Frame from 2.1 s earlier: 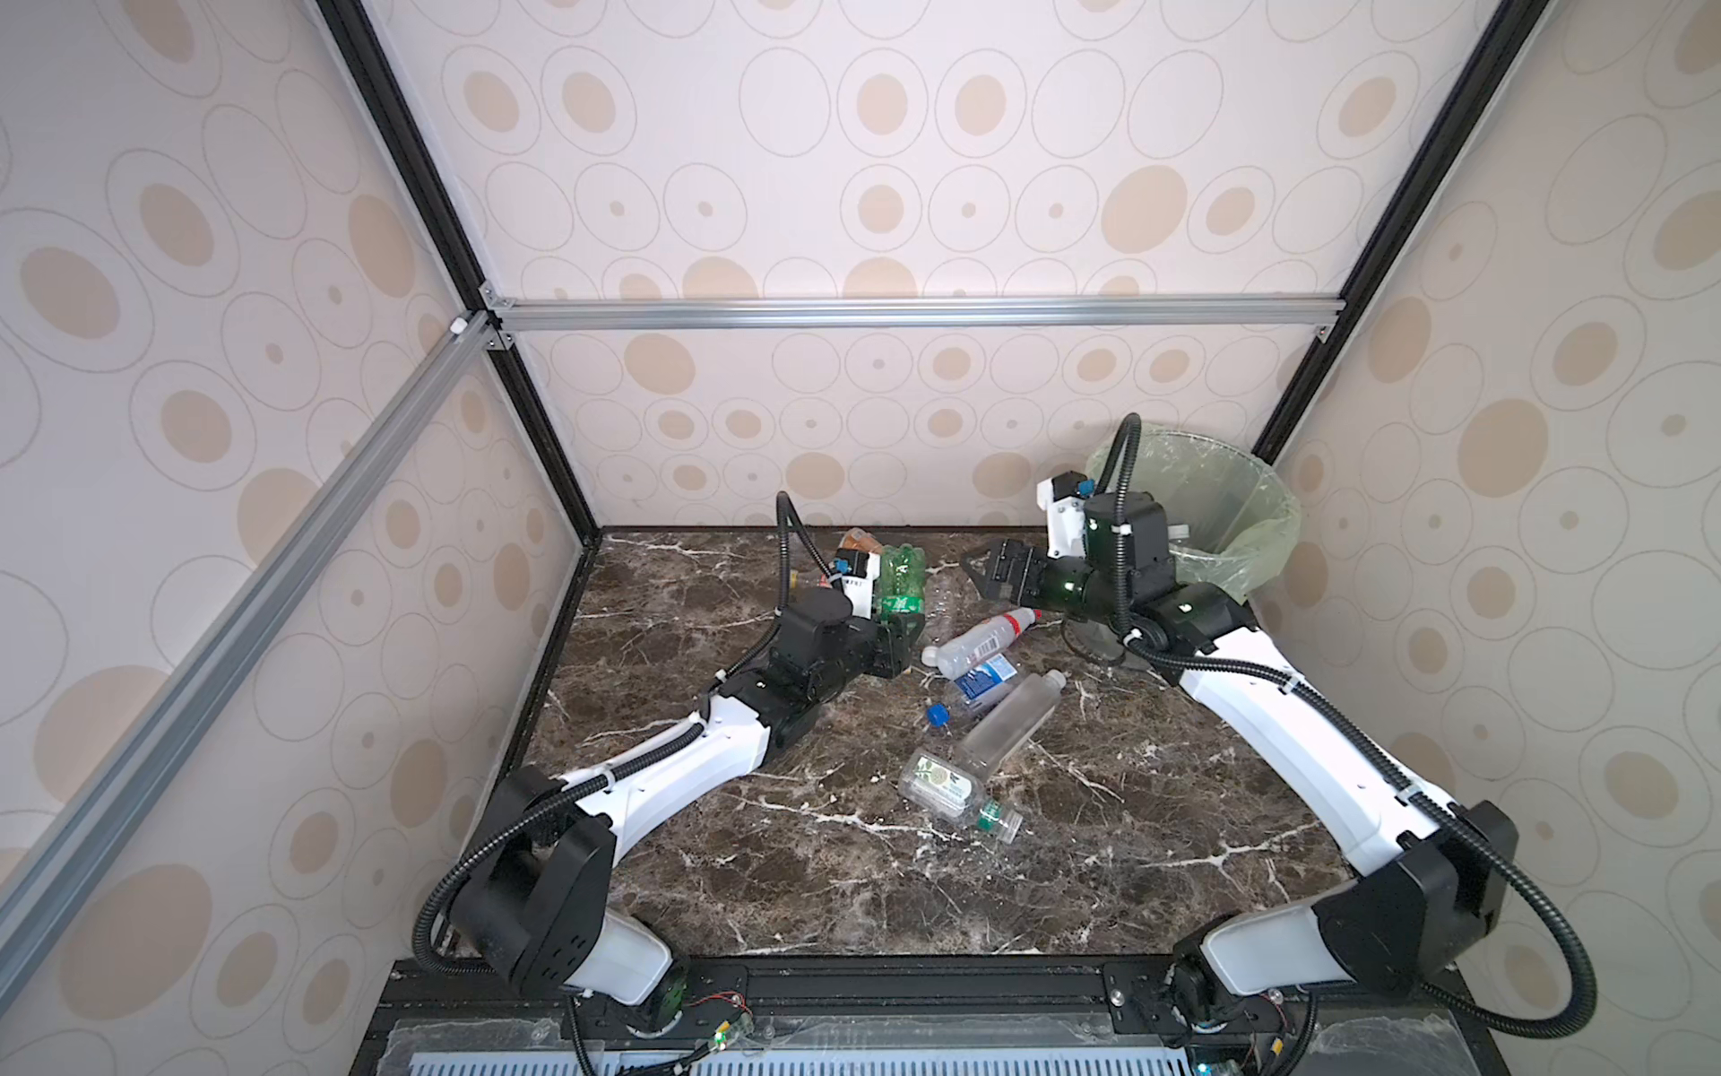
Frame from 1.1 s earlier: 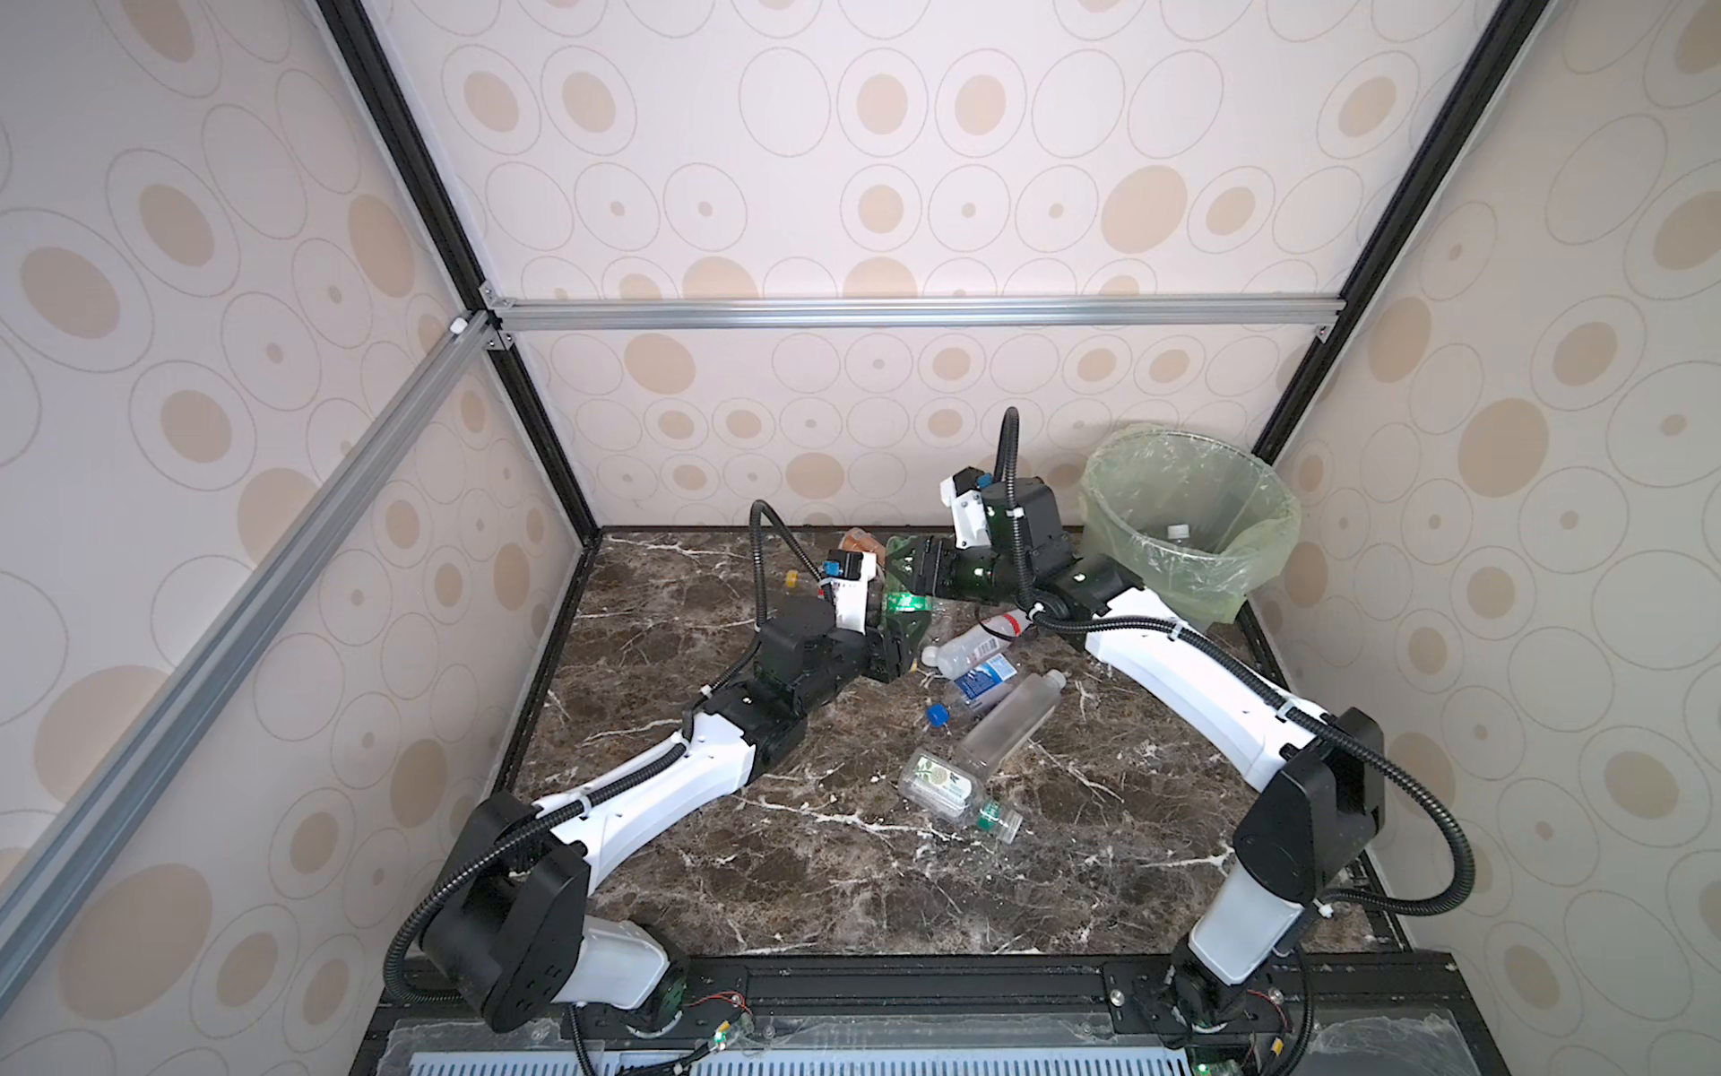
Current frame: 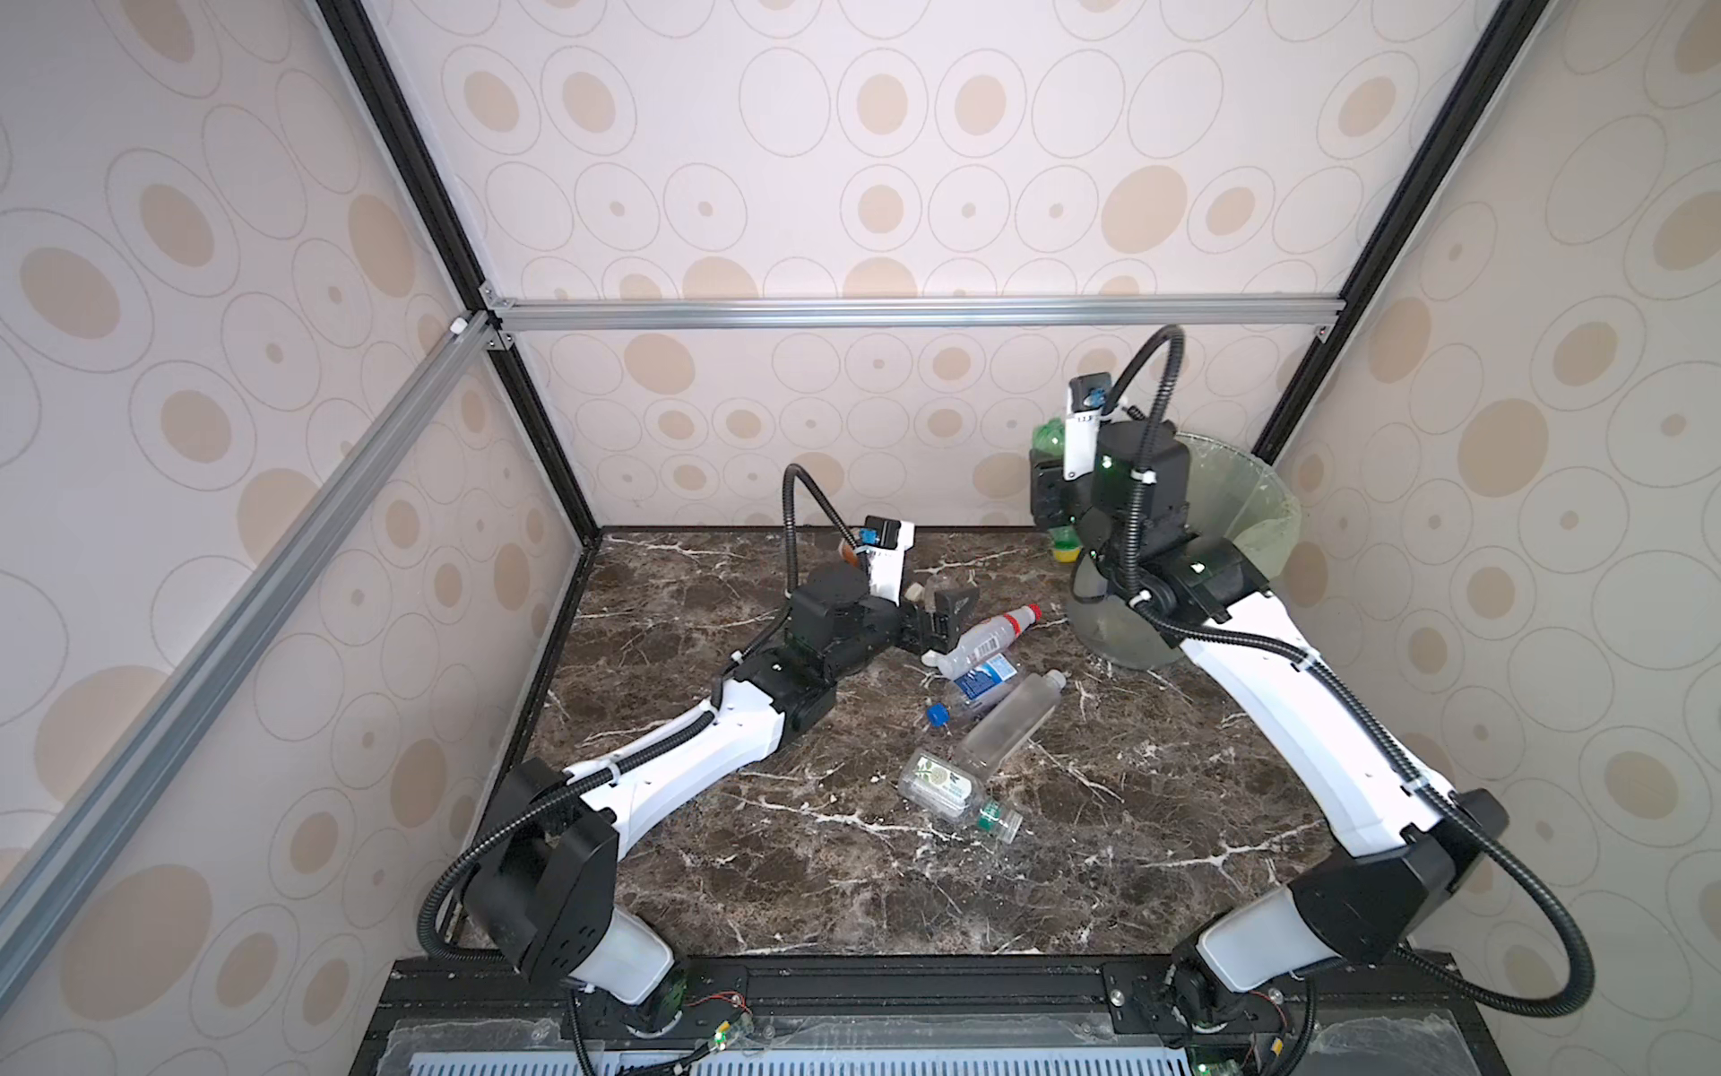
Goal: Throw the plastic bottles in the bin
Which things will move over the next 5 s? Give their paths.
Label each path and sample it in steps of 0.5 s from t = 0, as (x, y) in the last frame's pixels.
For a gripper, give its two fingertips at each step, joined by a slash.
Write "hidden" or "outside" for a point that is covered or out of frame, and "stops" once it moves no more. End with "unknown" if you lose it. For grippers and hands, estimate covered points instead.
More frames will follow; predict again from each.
green plastic bottle: (1057, 484) (1194, 369) (1202, 538) (1202, 541) hidden (1197, 543) stops
clear bottle with green neck label: (957, 796) (957, 796) (957, 796) (957, 796) (957, 796) (957, 796) (957, 796) (957, 796) (942, 797) (917, 782) (901, 751)
robot's left gripper: (917, 575)/(977, 594) (970, 535)/(1031, 561) (966, 553)/(1027, 580) (959, 564)/(1020, 591) (917, 602)/(979, 621) (826, 672)/(880, 660) (810, 680)/(859, 662) (805, 690)/(854, 670) (797, 691)/(846, 671) (783, 690)/(832, 668) (758, 691)/(803, 664)
robot's right gripper: (1034, 454)/(1082, 447) (1166, 344)/(1234, 336) (1166, 452)/(1250, 455) (1196, 413)/(1289, 428) (1096, 474)/(1182, 475) (975, 653)/(1043, 628) (927, 777)/(983, 733) (921, 806)/(967, 766) (922, 808)/(954, 781) (892, 783)/(920, 761) (866, 749)/(896, 731)

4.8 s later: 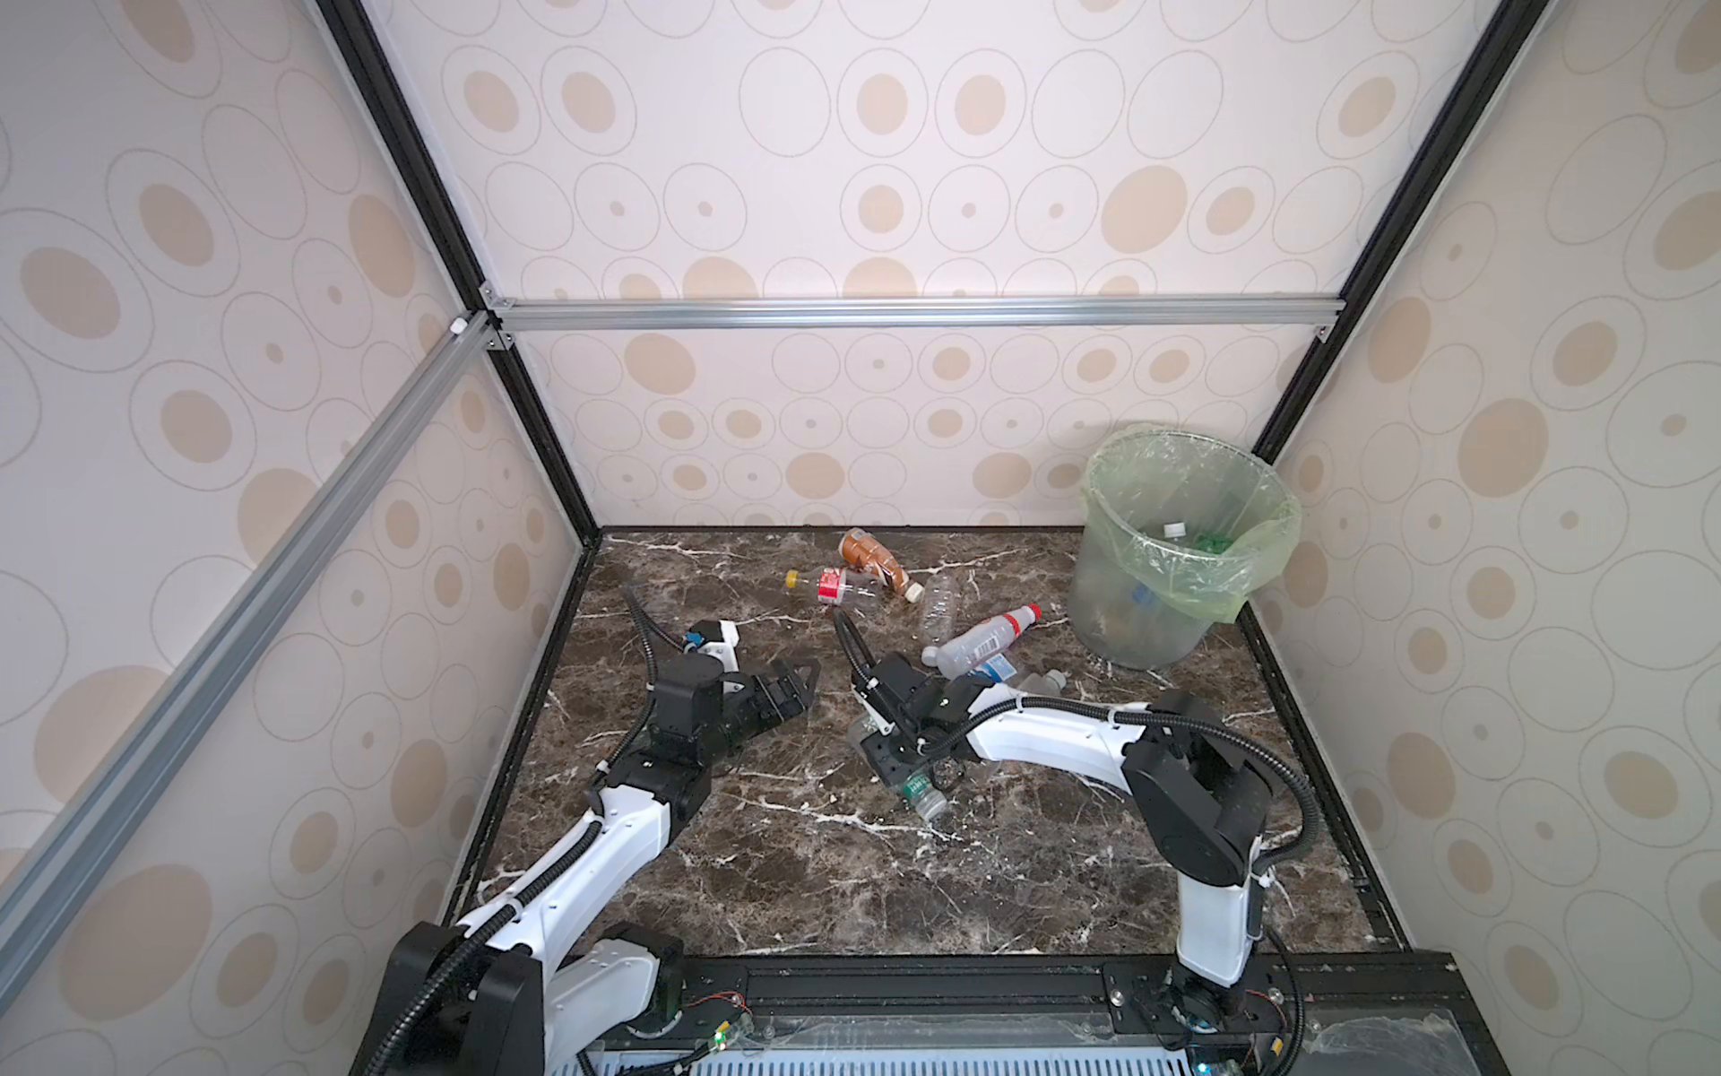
clear bottle with green neck label: (901, 764) (901, 730) (894, 643) (890, 586) (893, 576) (894, 573) (892, 568) (887, 562) (895, 573) (903, 585) (908, 591)
robot's left gripper: (769, 690)/(816, 665) (758, 688)/(802, 662) (788, 693)/(829, 671) (855, 678)/(898, 668) (881, 655)/(919, 647) (896, 639)/(912, 636) (891, 630)/(912, 630) (865, 614)/(891, 619) (860, 609)/(888, 617) (869, 619)/(897, 629) (875, 621)/(902, 633)
robot's right gripper: (873, 762)/(903, 743) (866, 730)/(895, 715) (879, 652)/(910, 648) (871, 558)/(901, 565) (880, 567)/(908, 579) (886, 568)/(913, 581) (894, 558)/(938, 580) (931, 557)/(985, 582) (898, 531)/(949, 560) (888, 531)/(938, 561) (889, 546)/(922, 567)

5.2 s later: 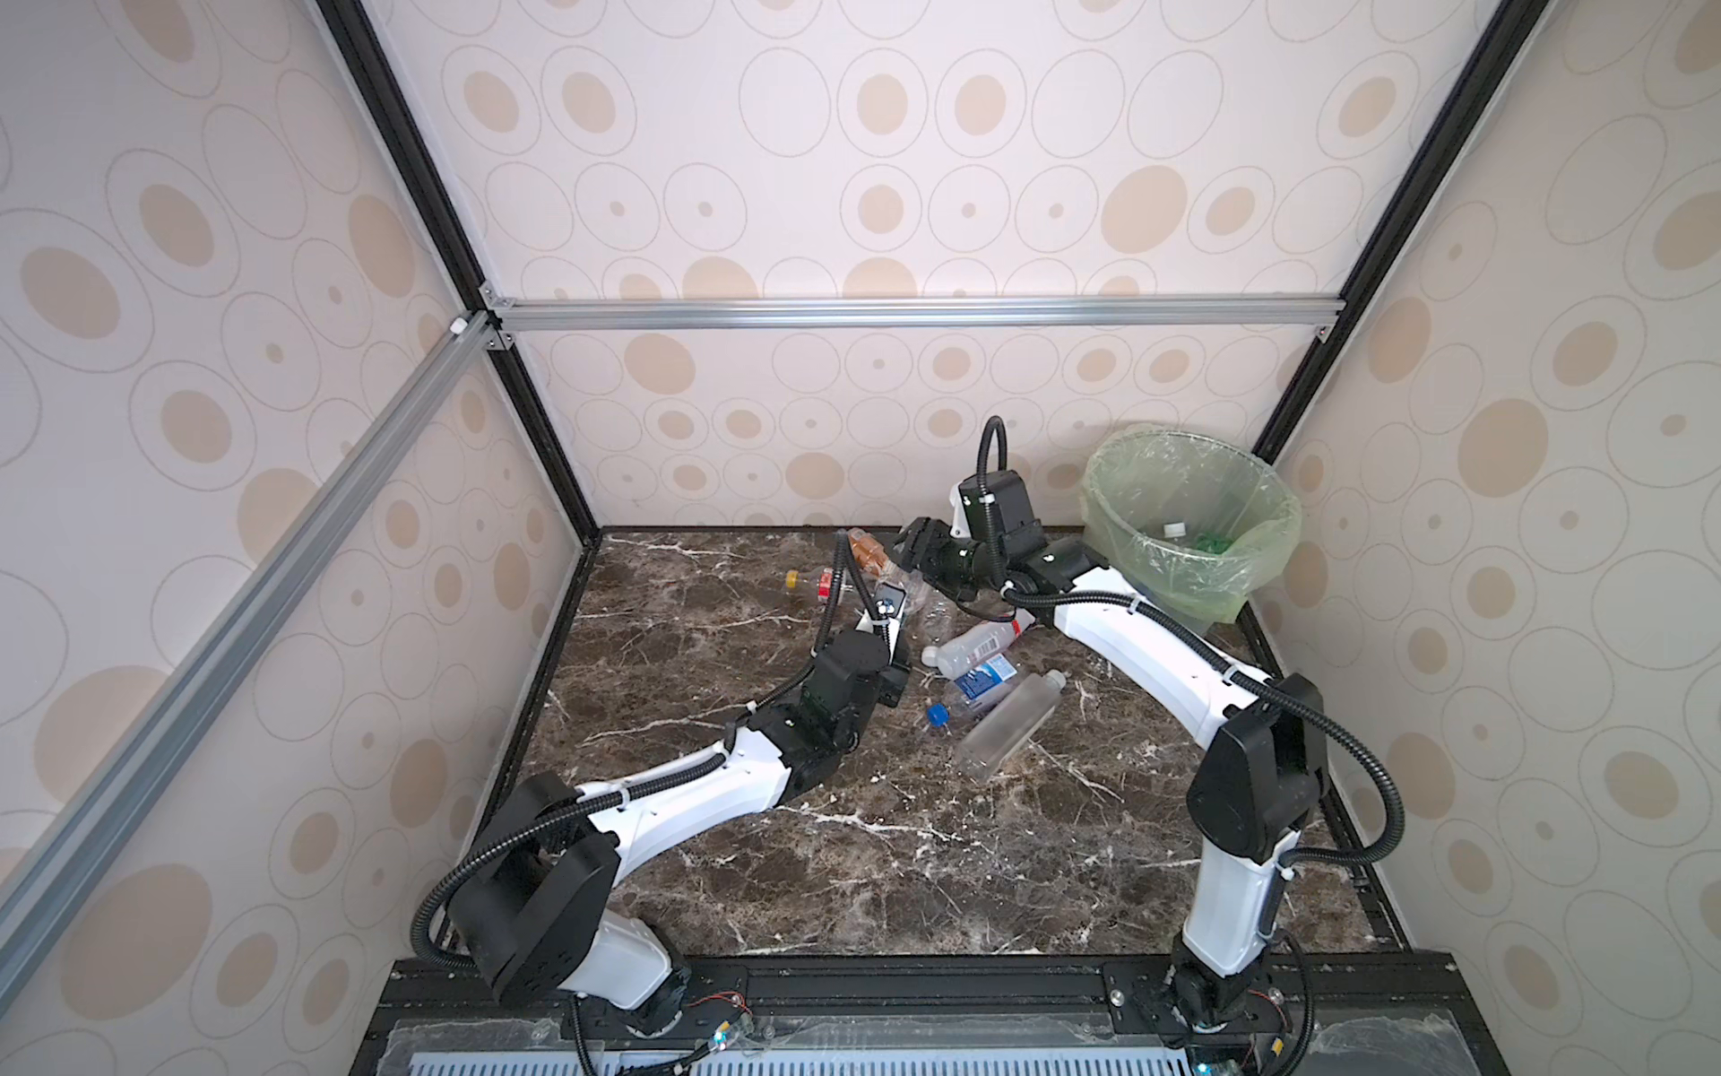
clear bottle with green neck label: (909, 592) (1033, 526) (1157, 461) (1272, 399) (1248, 431) (1199, 481) (1159, 522) stops
robot's left gripper: (872, 621)/(900, 632) (843, 620)/(909, 640) (858, 590)/(931, 610) (885, 553)/(960, 575) (891, 570)/(963, 592) (889, 584)/(960, 605) (876, 610)/(946, 624) (859, 691)/(923, 695) (900, 738)/(963, 753) (946, 739)/(1006, 767) (962, 734)/(1013, 758)
robot's right gripper: (888, 547)/(921, 568) (938, 557)/(967, 576) (1076, 475)/(1109, 495) (1276, 348)/(1320, 376) (1188, 460)/(1233, 514) (1219, 410)/(1258, 471) (1134, 436)/(1185, 486) (1018, 597)/(1086, 616) (1026, 685)/(1094, 694) (1066, 676)/(1130, 697) (1079, 677)/(1137, 706)

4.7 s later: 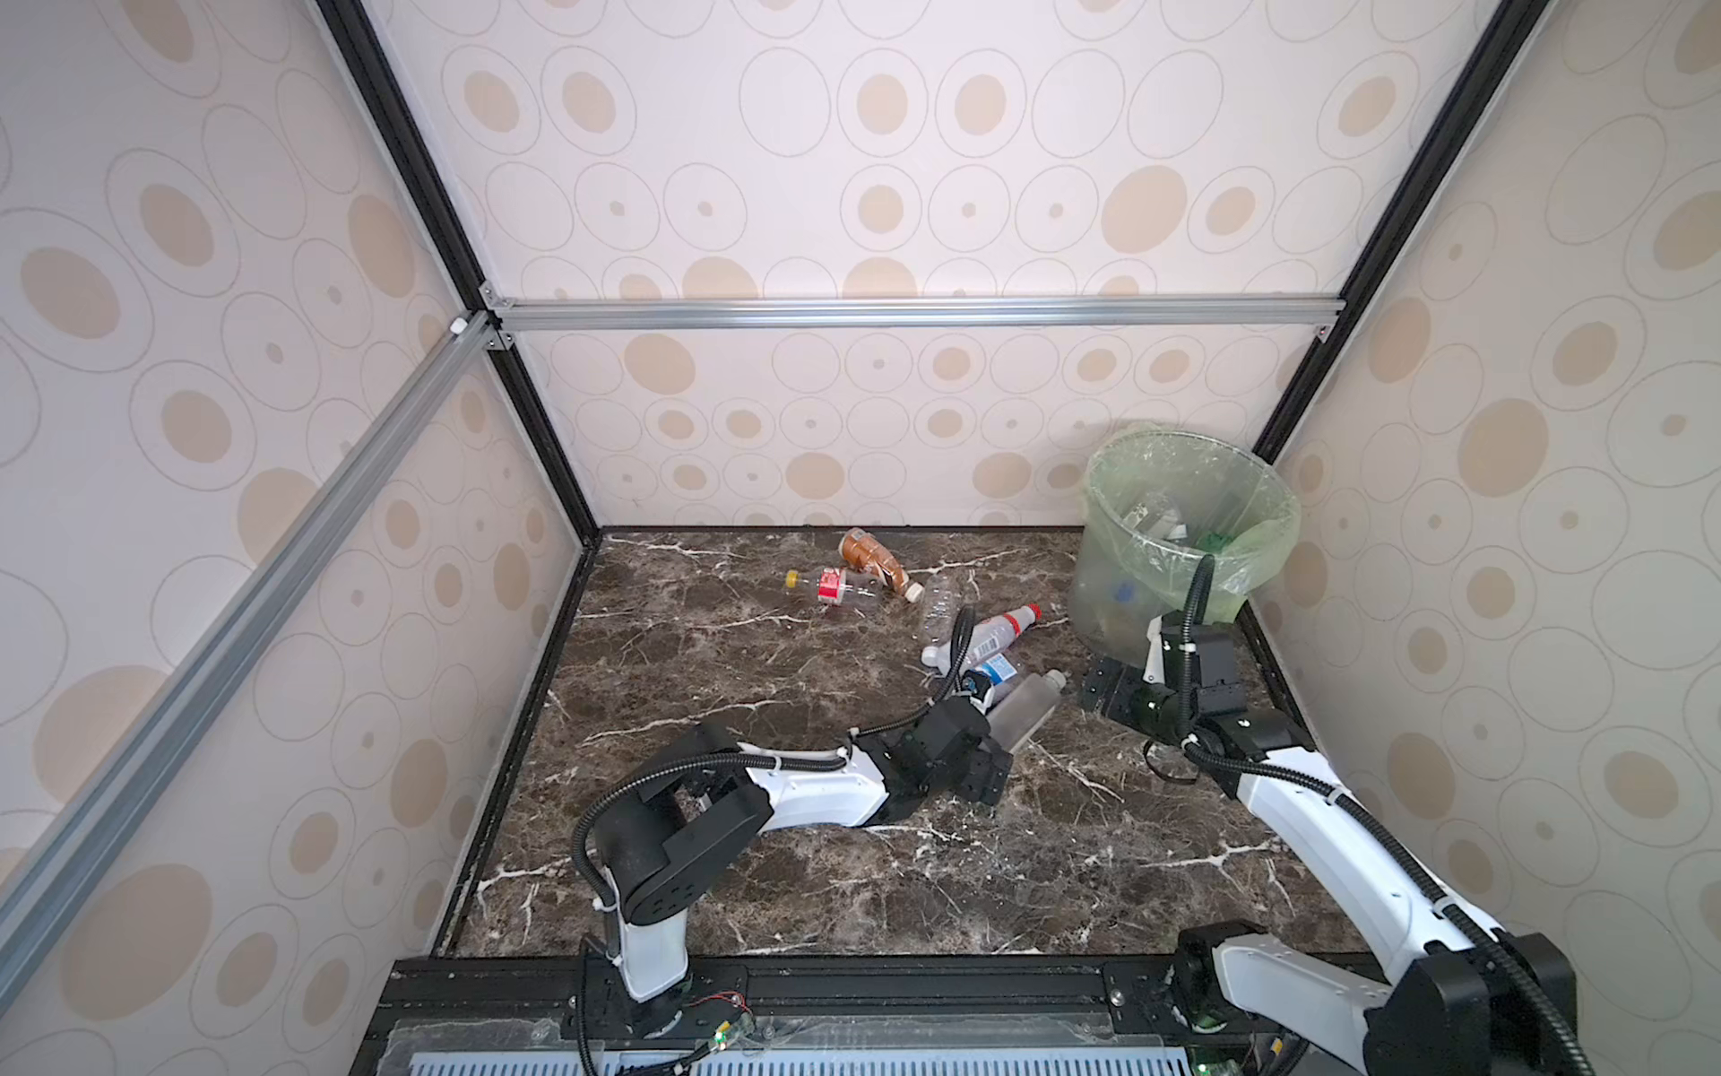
frosted square bottle: (1008, 724) (1010, 722) (1014, 722) (1018, 722) (1018, 718) (1018, 707) (1031, 706) (1042, 707) (1043, 702) (1051, 685) (1125, 555)
robot's left gripper: (952, 737)/(1008, 763) (963, 742)/(1009, 763) (975, 742)/(1010, 758) (979, 746)/(1019, 764) (982, 752)/(1015, 769) (980, 738)/(1014, 755) (1003, 744)/(1037, 763) (1005, 745)/(1040, 765) (979, 731)/(1037, 762) (979, 697)/(1046, 735) (1021, 579)/(1095, 620)
robot's right gripper: (1079, 677)/(1141, 704) (1079, 677)/(1136, 706) (1078, 675)/(1135, 705) (1077, 676)/(1134, 706) (1077, 674)/(1133, 704) (1064, 675)/(1115, 703) (1048, 658)/(1087, 683) (1049, 662)/(1074, 680) (1048, 668)/(1071, 682) (1058, 646)/(1087, 657) (1128, 516)/(1168, 524)

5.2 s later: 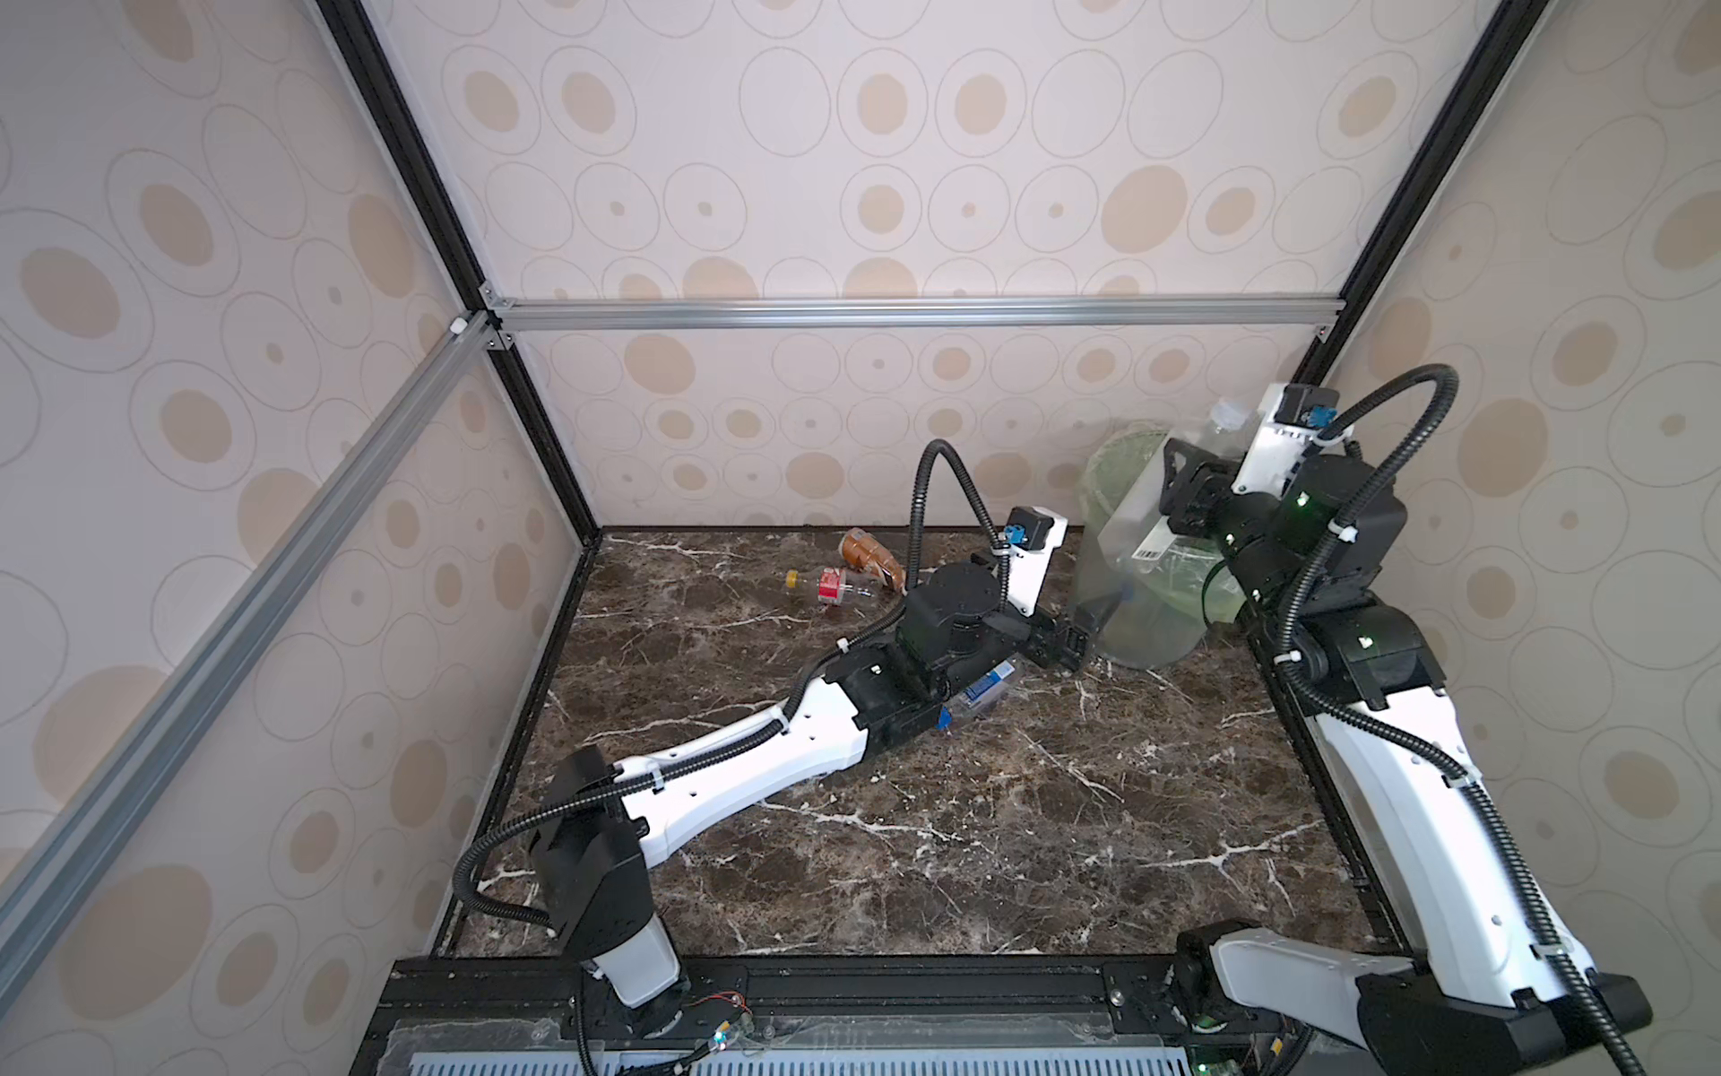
frosted square bottle: (1167, 487) (1310, 336) (1190, 451) (1186, 500) hidden (1183, 514) stops
robot's left gripper: (1040, 554)/(1115, 597) (1045, 520)/(1118, 564) (1008, 529)/(1077, 567) (994, 529)/(1063, 566) (974, 535)/(1043, 564) (861, 586)/(920, 582) (836, 631)/(887, 613) (833, 648)/(883, 629) stops
robot's right gripper: (1172, 445)/(1222, 453) (1293, 289)/(1366, 296) (1159, 423)/(1230, 419) (1210, 402)/(1307, 406) (1170, 428)/(1267, 429) (1035, 534)/(1114, 523) (965, 604)/(1029, 593) (955, 610)/(1014, 604) (951, 635)/(1002, 631) (953, 657)/(994, 655) (961, 635)/(991, 634)

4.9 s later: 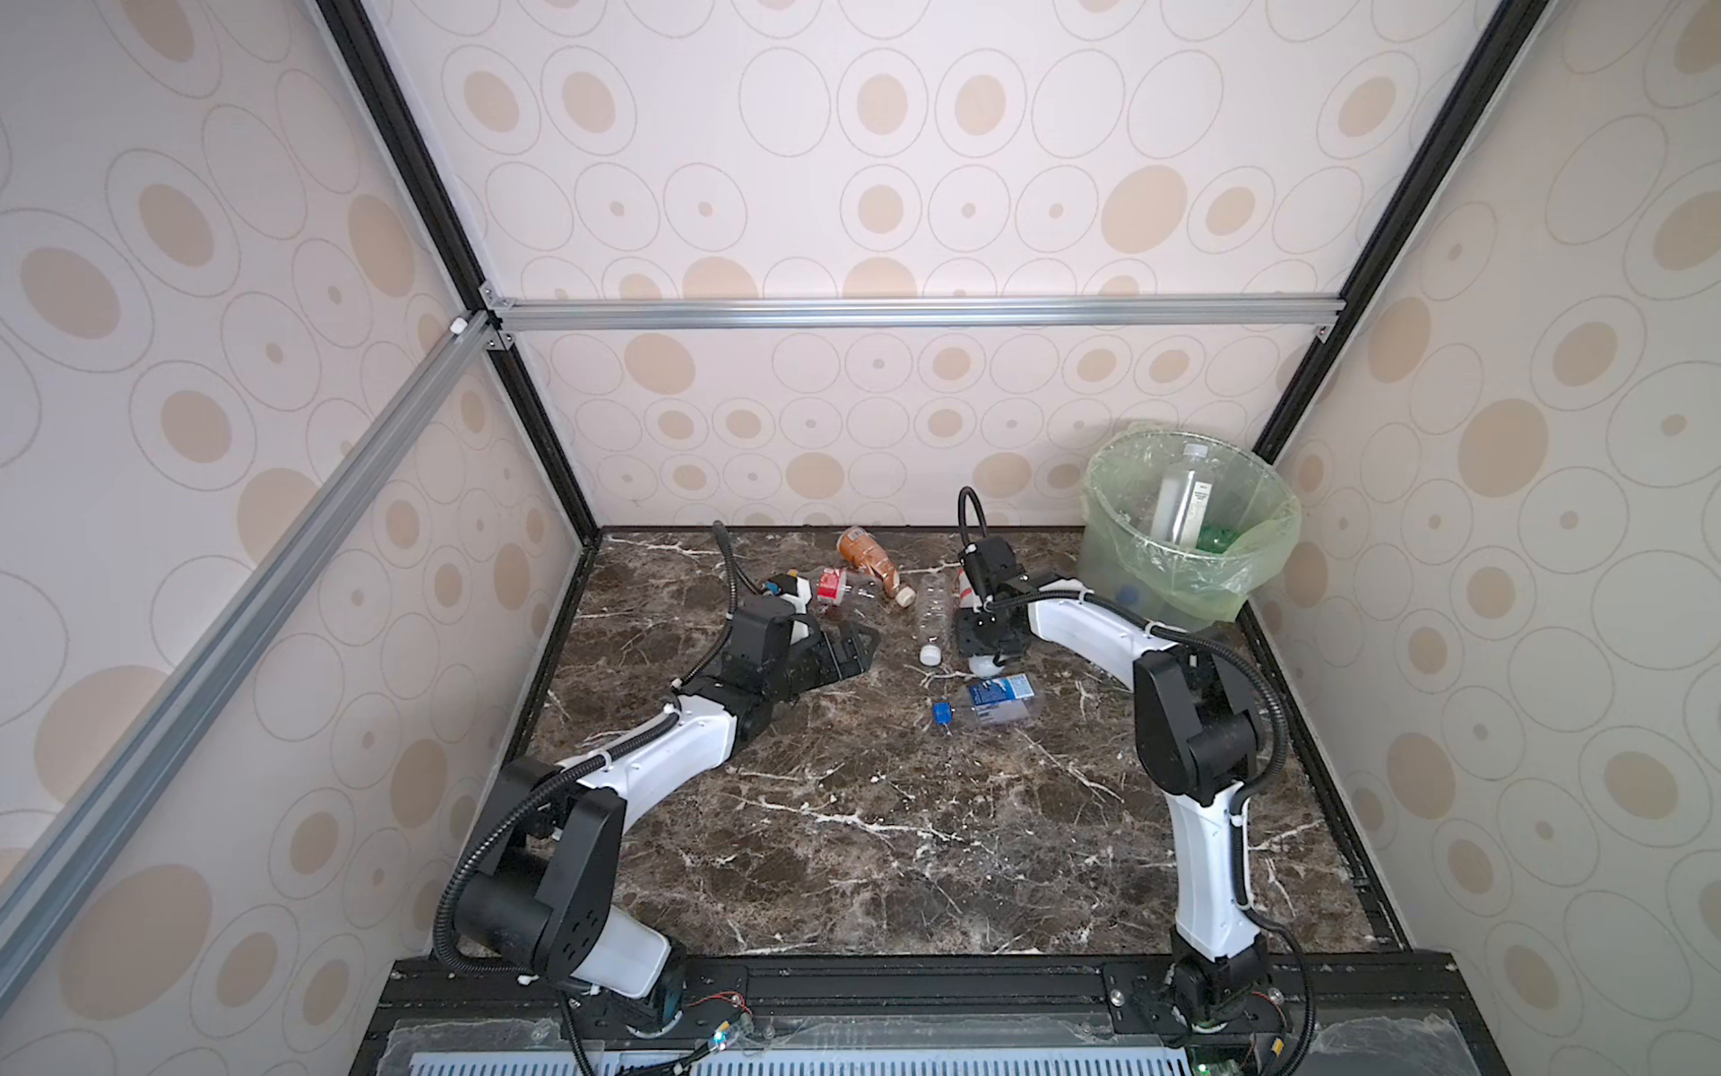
white bottle with red cap: (976, 629) (914, 627) (860, 702) (860, 709) (870, 705) (864, 707) (850, 710) stops
robot's left gripper: (827, 654)/(877, 637) (796, 645)/(845, 624) (734, 666)/(778, 634) (737, 684)/(780, 652) (770, 703)/(815, 672) (748, 694)/(786, 656) (727, 693)/(761, 653) (753, 681)/(799, 650) (806, 693)/(865, 688) (817, 724)/(873, 730) (824, 733)/(864, 739)
robot's right gripper: (960, 645)/(991, 643) (902, 651)/(934, 644) (846, 733)/(882, 722) (841, 733)/(894, 715) (914, 650)/(979, 639) (863, 730)/(923, 714) (822, 753)/(881, 737) (878, 705)/(940, 693) (976, 662)/(1041, 663) stops

